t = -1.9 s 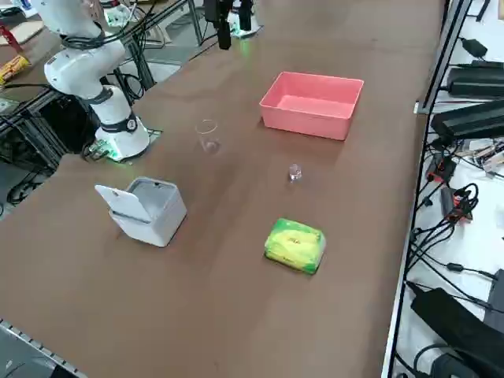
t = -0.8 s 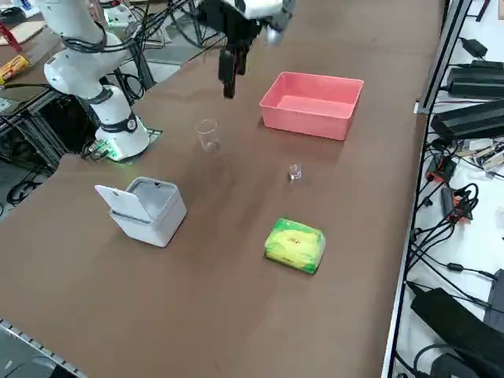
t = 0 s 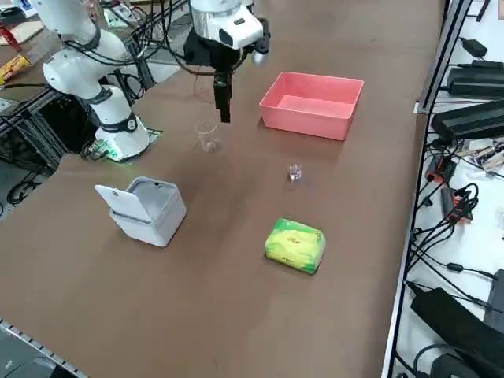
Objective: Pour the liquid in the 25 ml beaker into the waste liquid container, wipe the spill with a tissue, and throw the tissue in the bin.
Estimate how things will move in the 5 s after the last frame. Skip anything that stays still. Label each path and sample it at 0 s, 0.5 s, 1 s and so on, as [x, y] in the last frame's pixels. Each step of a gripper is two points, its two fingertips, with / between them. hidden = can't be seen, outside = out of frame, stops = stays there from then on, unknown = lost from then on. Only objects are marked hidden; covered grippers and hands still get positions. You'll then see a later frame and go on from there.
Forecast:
gripper: [226, 121]/[228, 97] [255, 139]/[241, 116] [269, 154]/[247, 137] [272, 154]/[247, 142] [275, 151]/[250, 141] [275, 159]/[250, 149] [277, 161]/[251, 152] [286, 169]/[259, 160] [292, 169]/[266, 160] [296, 176]/[271, 167] [300, 178]/[275, 169]

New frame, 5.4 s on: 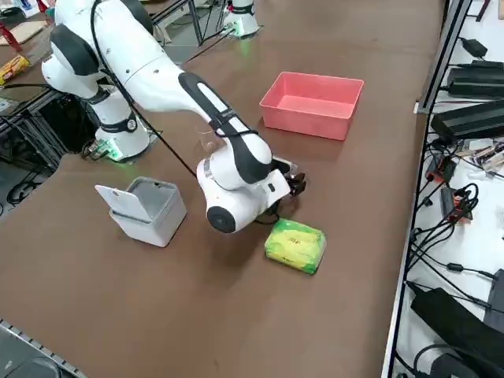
gripper: [302, 177]/[277, 168] [302, 178]/[277, 169] [303, 176]/[278, 167] [304, 175]/[280, 166] [304, 176]/[280, 167] [306, 174]/[281, 165] [306, 173]/[282, 164] [306, 170]/[285, 163] [304, 169]/[289, 164] stops

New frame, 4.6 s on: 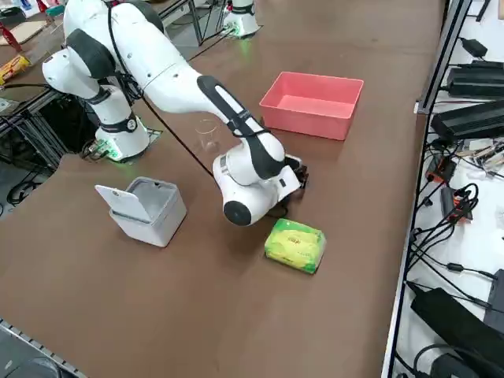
gripper: [303, 168]/[291, 164] [304, 169]/[292, 164] [310, 165]/[297, 161] [315, 155]/[302, 151] [318, 140]/[304, 138] [322, 124]/[308, 122] [327, 110]/[313, 108] [330, 103]/[316, 100] [333, 96]/[319, 94] [335, 88]/[322, 87] [334, 91]/[321, 89]

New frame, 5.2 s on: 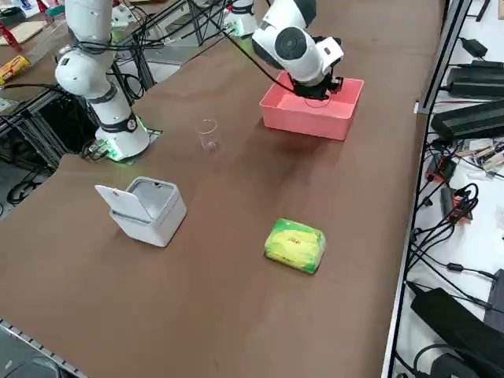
small glass beaker: hidden hidden hidden hidden [307, 105] [306, 103] [305, 101] [305, 99] [307, 97] [309, 94] [313, 88]
gripper: [333, 92]/[321, 91] [331, 98]/[318, 97] [325, 106]/[313, 104] [319, 105]/[306, 103] [315, 106]/[303, 103] [311, 108]/[299, 104] [315, 100]/[303, 96] [312, 105]/[300, 100] [315, 102]/[303, 97] [318, 98]/[307, 93] [325, 91]/[313, 86]

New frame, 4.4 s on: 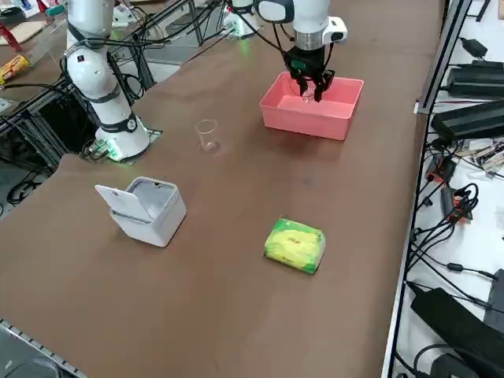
small glass beaker: [309, 95] [312, 89] [315, 83] [314, 82] [312, 81] [312, 81] [311, 80] [310, 78] [308, 75] [306, 73] [302, 72]
gripper: [317, 100]/[305, 95] [324, 92]/[312, 87] [324, 88]/[312, 84] [323, 84]/[312, 80] [322, 86]/[310, 83] [321, 87]/[310, 84] [321, 85]/[309, 82] [319, 80]/[308, 78] [318, 80]/[306, 78] [314, 77]/[303, 75] [310, 78]/[298, 77]

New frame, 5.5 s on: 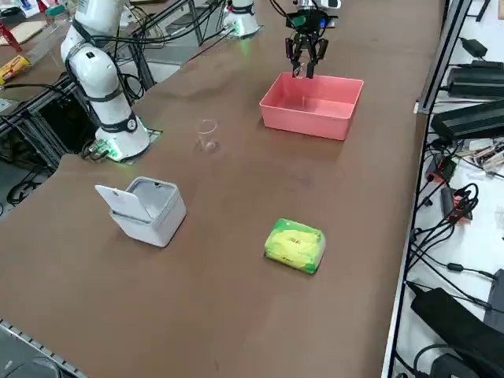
gripper: [309, 78]/[297, 77] [308, 80]/[296, 79] [308, 80]/[296, 80] [308, 79]/[296, 78] [308, 79]/[296, 78] [309, 76]/[298, 76] [313, 67]/[302, 65] [318, 60]/[307, 55] [315, 68]/[303, 61] [305, 86]/[291, 81] [293, 100]/[279, 97]

